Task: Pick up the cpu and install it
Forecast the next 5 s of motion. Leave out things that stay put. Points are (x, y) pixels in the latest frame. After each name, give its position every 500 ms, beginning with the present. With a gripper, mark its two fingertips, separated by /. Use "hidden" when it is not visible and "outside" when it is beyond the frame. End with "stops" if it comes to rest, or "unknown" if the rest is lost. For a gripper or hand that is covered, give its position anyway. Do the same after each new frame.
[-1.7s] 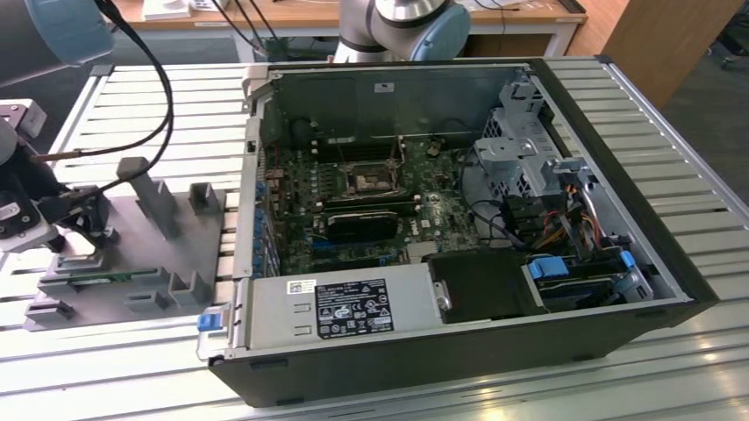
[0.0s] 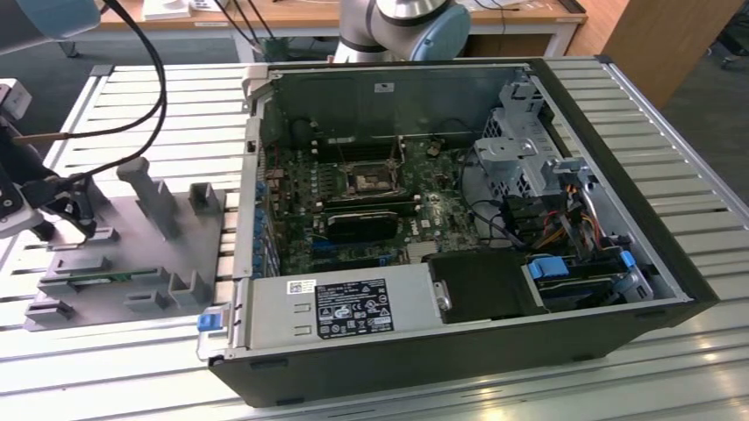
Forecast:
silver square CPU: (67, 233) (65, 231) (63, 229) (61, 227) (59, 226) (57, 224) (56, 223) (55, 221) stops
gripper: (97, 244)/(62, 248) (96, 242)/(60, 246) (94, 241)/(58, 244) (93, 239)/(56, 243) (91, 237)/(54, 241) (89, 236)/(52, 239) (88, 234)/(51, 238) (87, 233)/(49, 237) stops

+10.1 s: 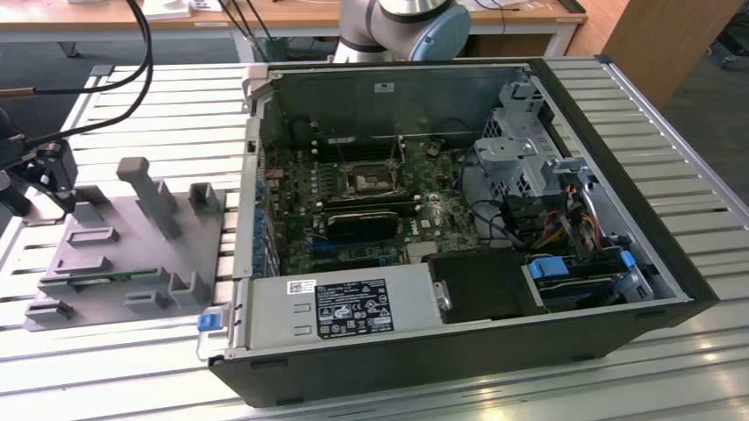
silver square CPU: (43, 208) (42, 207) (40, 205) (38, 203) (37, 201) (35, 198) (33, 196) (31, 194) (29, 191) stops
gripper: (77, 221)/(38, 224) (76, 220)/(37, 223) (75, 218)/(36, 222) (74, 217)/(34, 221) (72, 215)/(33, 219) (70, 212)/(30, 216) (67, 209)/(27, 213) (65, 207)/(25, 210) (63, 205)/(23, 208) stops

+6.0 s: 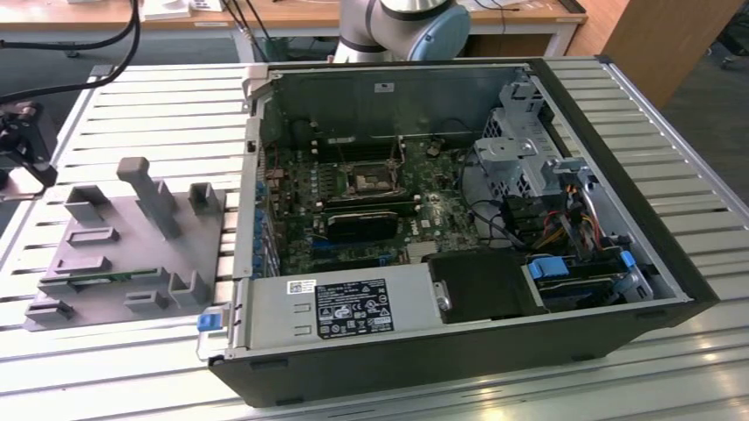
silver square CPU: (22, 182) (20, 181) (19, 178) (16, 175) (15, 173) (13, 170) (11, 168) (10, 165) (8, 164) stops
gripper: (58, 197)/(17, 201) (57, 195)/(15, 199) (56, 193)/(14, 197) (54, 191)/(12, 194) (52, 188)/(9, 192) (50, 186)/(7, 189) (48, 183)/(4, 187) (46, 181)/(3, 185) (45, 180)/(1, 183) stops

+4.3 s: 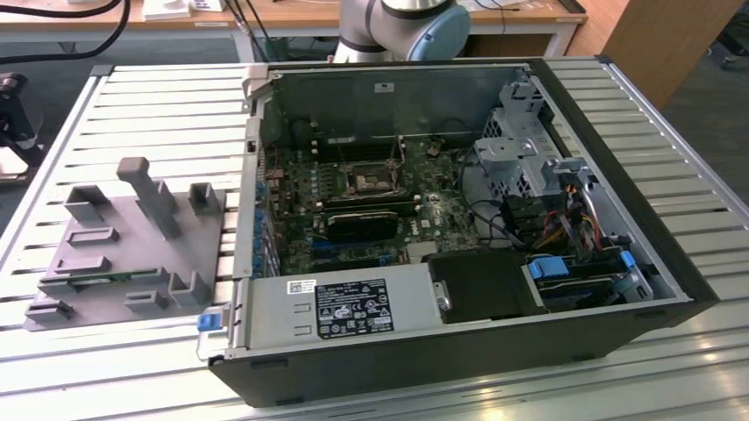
silver square CPU: (7, 163) (5, 160) (4, 158) (2, 157) (1, 154) (1, 153) (1, 151) (1, 150) stops
gripper: (44, 179)/(0, 182) (43, 177)/outside (41, 175)/outside (40, 173)/outside (38, 171)/outside (37, 169)/outside (35, 168)/outside (33, 165)/outside (31, 163)/outside (28, 160)/outside (27, 158)/outside

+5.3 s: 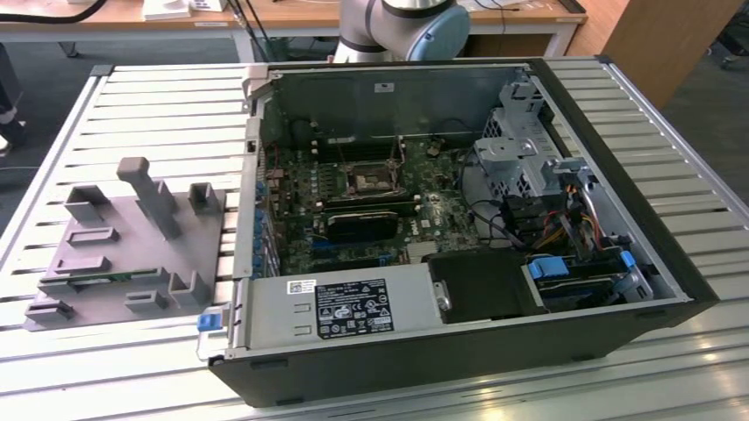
gripper: (26, 157)/outside (24, 155)/outside (22, 153)/outside (21, 152)/outside (19, 150)/outside (14, 144)/outside (5, 133)/outside outside outside (11, 113)/outside (29, 112)/outside

